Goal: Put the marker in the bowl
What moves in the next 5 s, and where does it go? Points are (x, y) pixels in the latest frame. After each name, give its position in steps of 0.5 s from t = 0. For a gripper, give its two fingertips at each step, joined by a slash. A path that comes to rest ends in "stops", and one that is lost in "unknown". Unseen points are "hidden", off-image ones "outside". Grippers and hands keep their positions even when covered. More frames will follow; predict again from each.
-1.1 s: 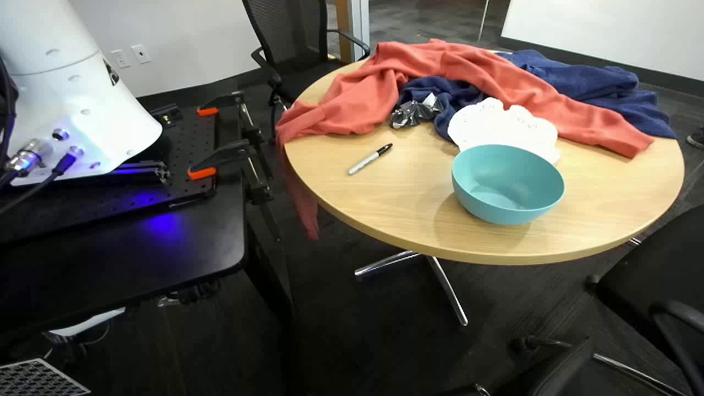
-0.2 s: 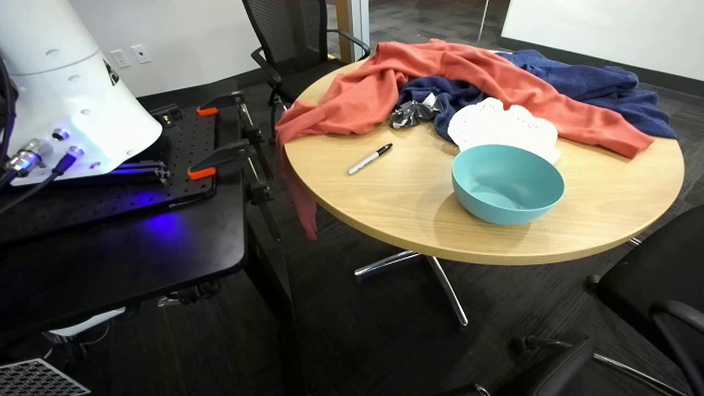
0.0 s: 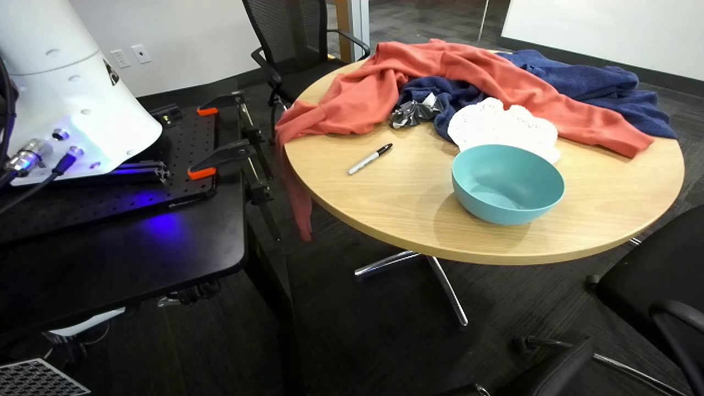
grey marker with black cap: (370, 158) (370, 158) (370, 158) (370, 158) (370, 158) (370, 158) (370, 158) (370, 158) (370, 158) (370, 158) (381, 144)
gripper: outside outside outside outside (346, 5)/outside (359, 69)/(337, 51) (373, 108)/(351, 90) (382, 140)/(360, 122) (387, 157)/(366, 137) (386, 163)/(372, 149) (382, 160)/(378, 156)

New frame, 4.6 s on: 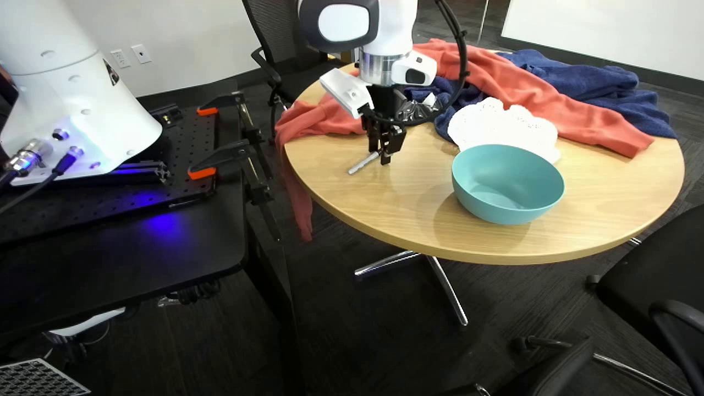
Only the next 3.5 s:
grey marker with black cap: (370, 158) (384, 141) (399, 123) (467, 96) (530, 91) (528, 125) (516, 160) (501, 195)
gripper: (385, 163)/(373, 151) (382, 158)/(379, 155) (411, 123)/(408, 120) (477, 94)/(474, 91) (542, 93)/(539, 89) (543, 129)/(541, 124) (524, 159)/(524, 154) (520, 175)/(521, 156)

